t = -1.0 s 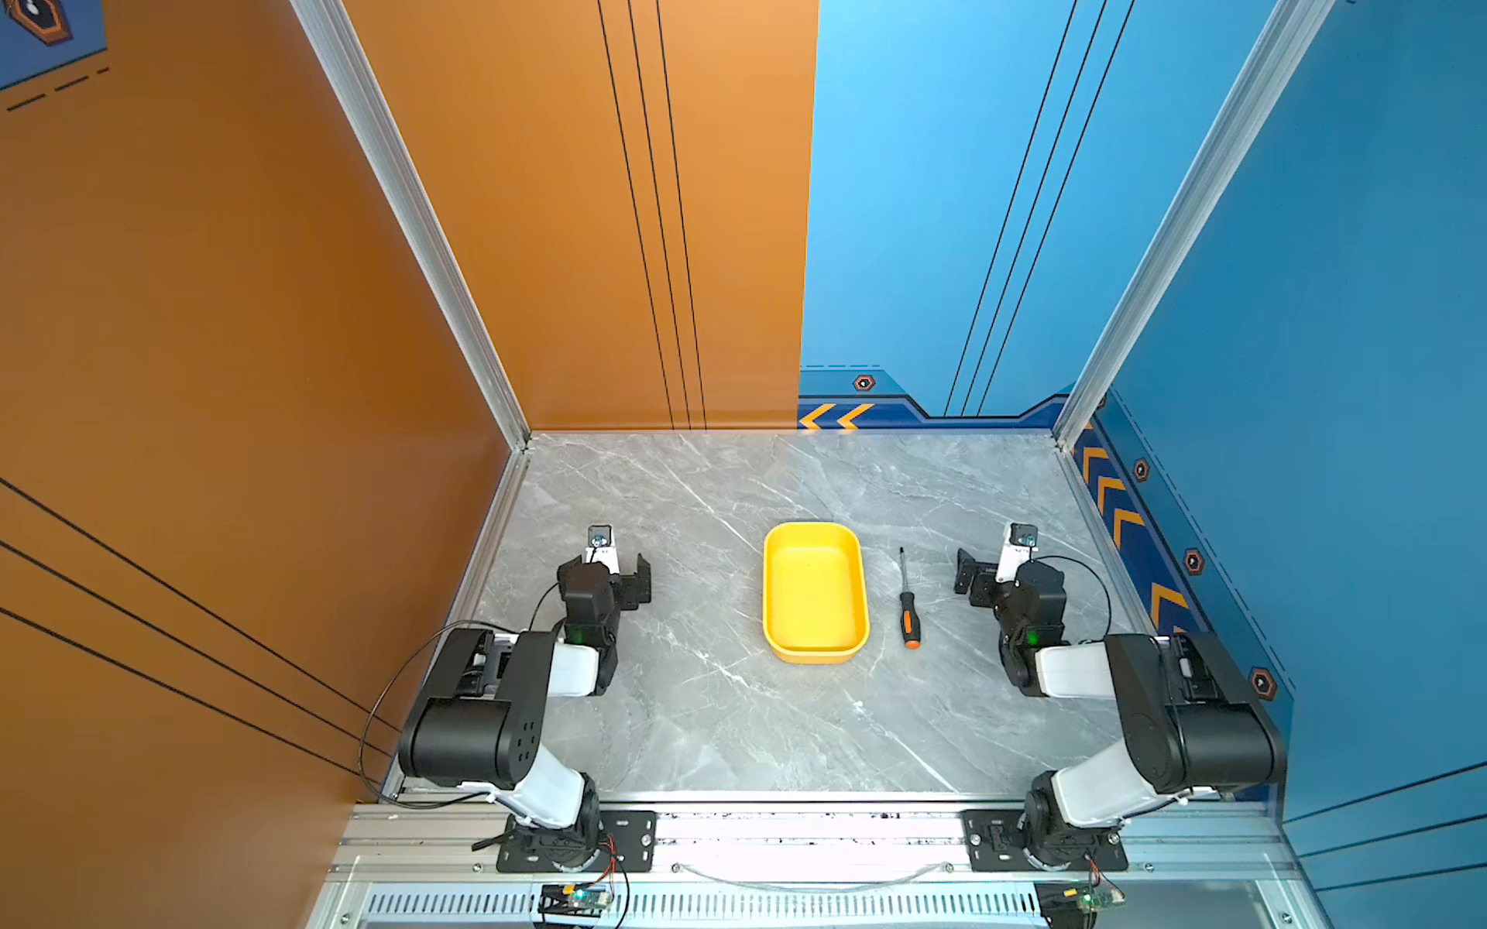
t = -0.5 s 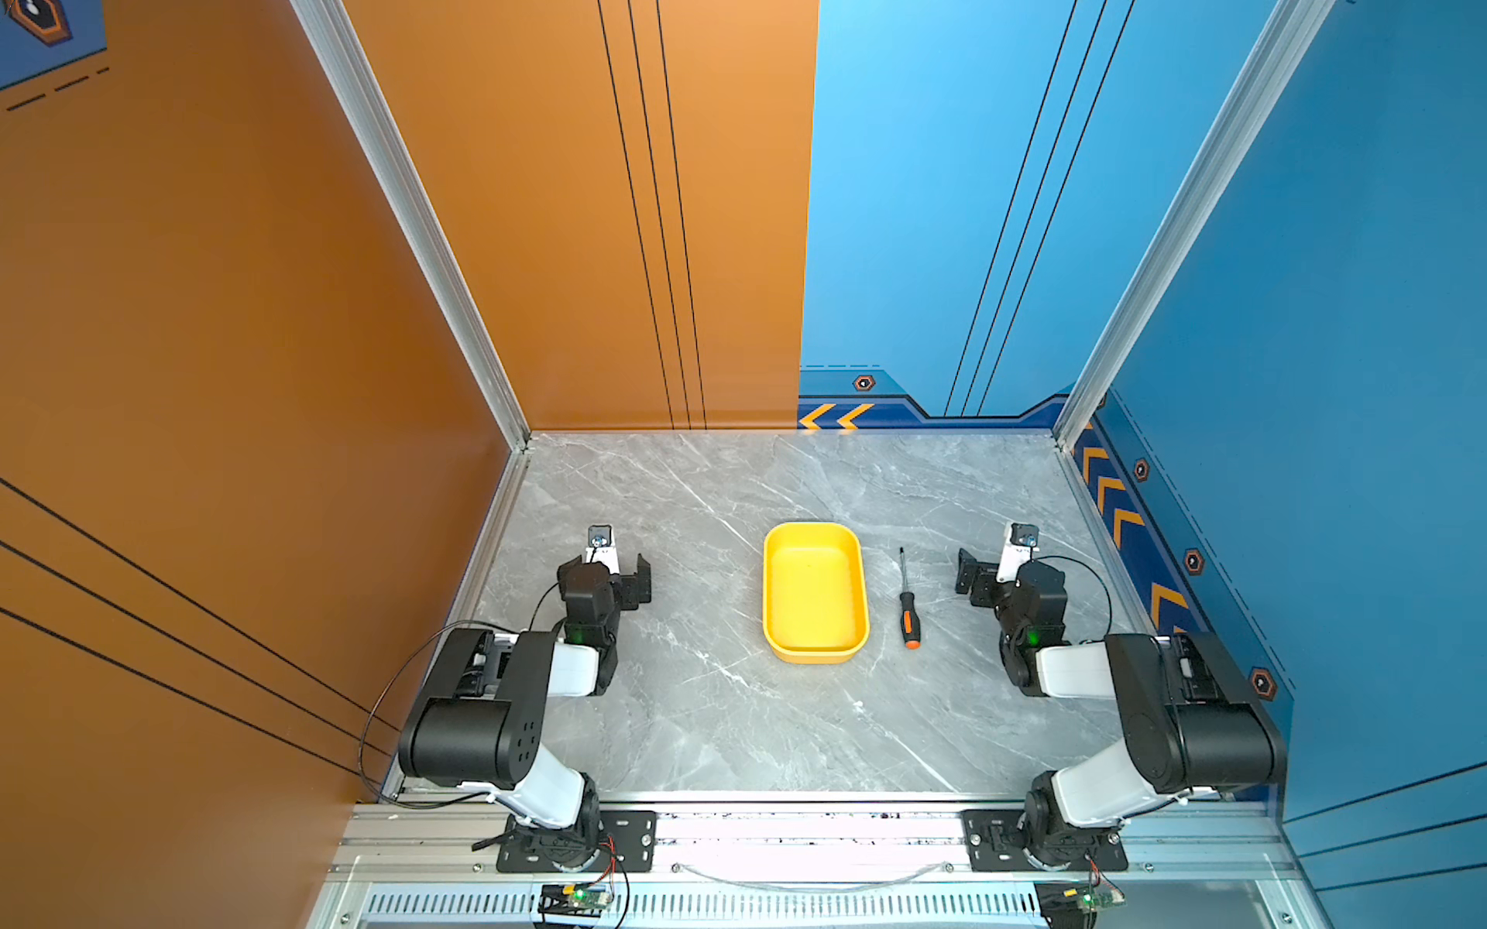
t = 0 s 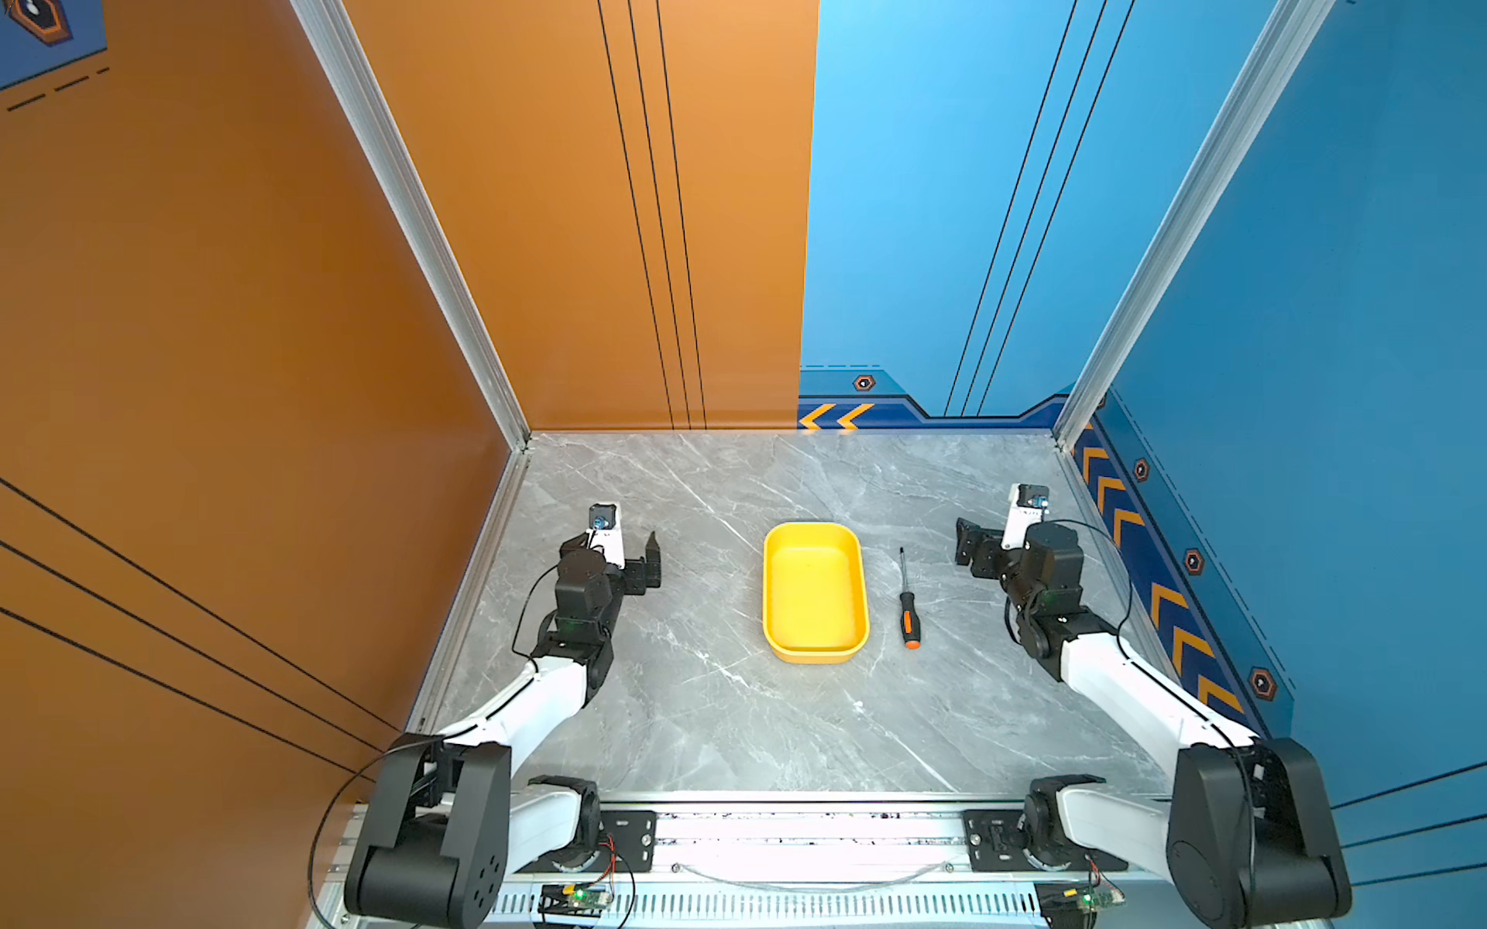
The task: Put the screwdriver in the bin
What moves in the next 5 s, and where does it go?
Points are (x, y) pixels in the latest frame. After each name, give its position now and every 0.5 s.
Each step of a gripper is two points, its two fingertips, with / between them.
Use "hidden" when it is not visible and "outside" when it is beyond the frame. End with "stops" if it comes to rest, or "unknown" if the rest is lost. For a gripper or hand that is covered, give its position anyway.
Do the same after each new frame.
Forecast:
screwdriver with black and orange handle: (908, 602) (908, 602) (908, 602) (908, 602) (907, 602) (906, 590) (872, 543) (824, 563) (821, 586) (817, 600) (815, 604)
left gripper: (653, 532)/(658, 548) (704, 557)/(699, 585) (716, 578)/(711, 608) stops
right gripper: (960, 520)/(957, 536) (890, 590)/(897, 620) (885, 606)/(890, 632) (897, 611)/(899, 634) (900, 612)/(902, 633) (904, 602)/(906, 620) (868, 563)/(870, 580) (817, 586)/(820, 602) (811, 608)/(814, 624) (808, 621)/(811, 636) (805, 624)/(810, 640)

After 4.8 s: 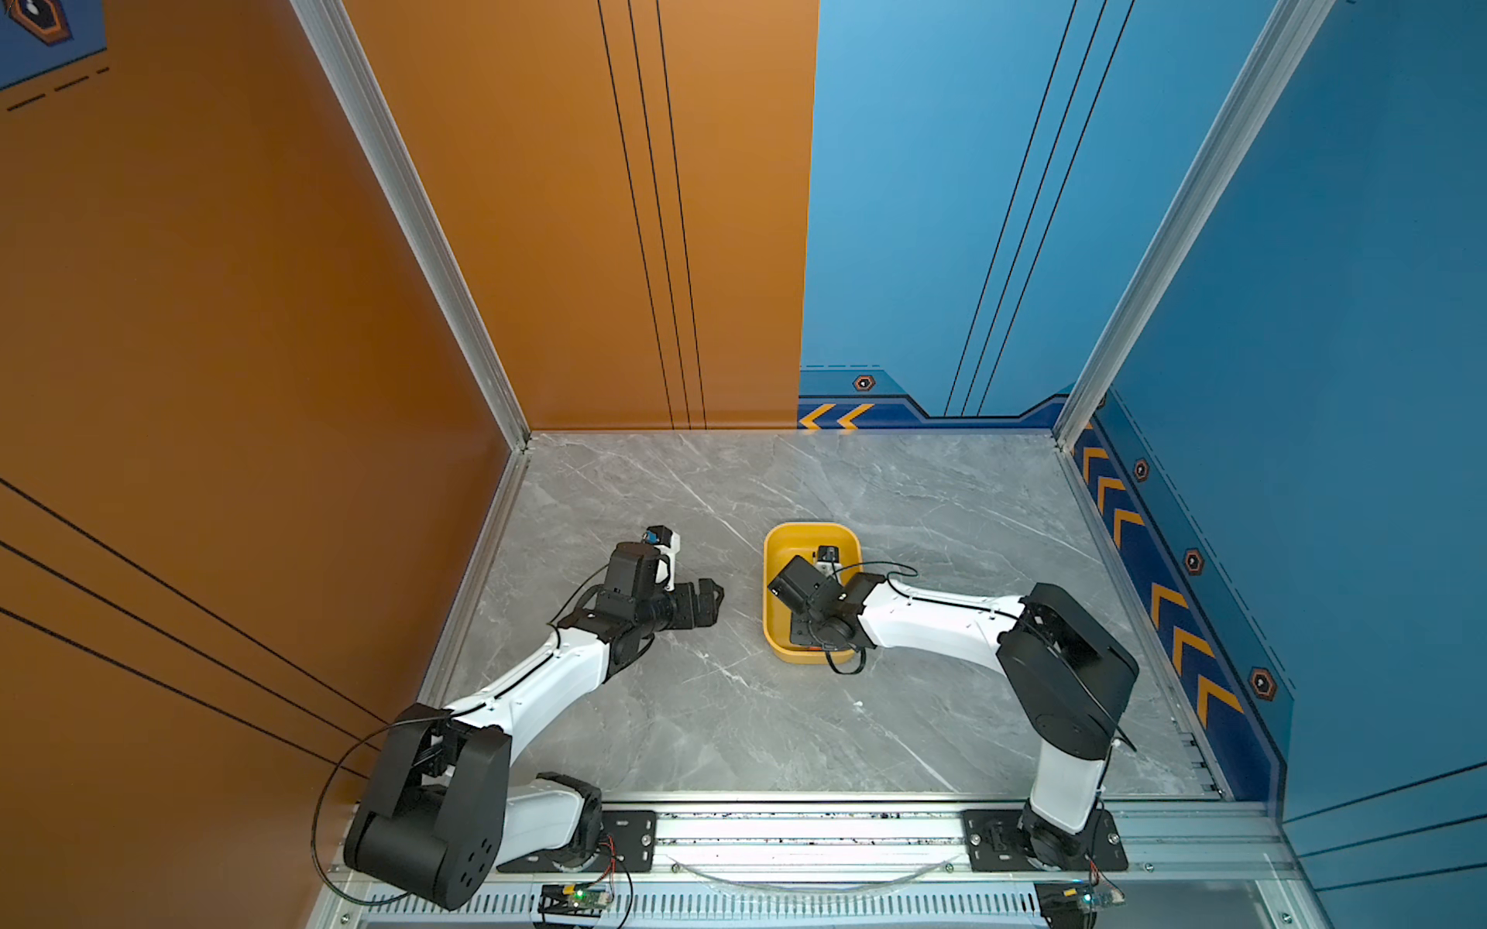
left gripper: (723, 588)/(716, 618) (723, 588)/(716, 618) (721, 589)/(714, 618) (713, 577)/(708, 607) (681, 551)/(682, 574) (660, 549)/(663, 567) (646, 553)/(651, 567) stops
right gripper: (806, 625)/(811, 639) (802, 623)/(809, 643) (798, 609)/(807, 634) (821, 604)/(838, 635) (924, 574)/(933, 603) (964, 564)/(965, 588) (979, 562)/(974, 580) (970, 554)/(965, 571) stops

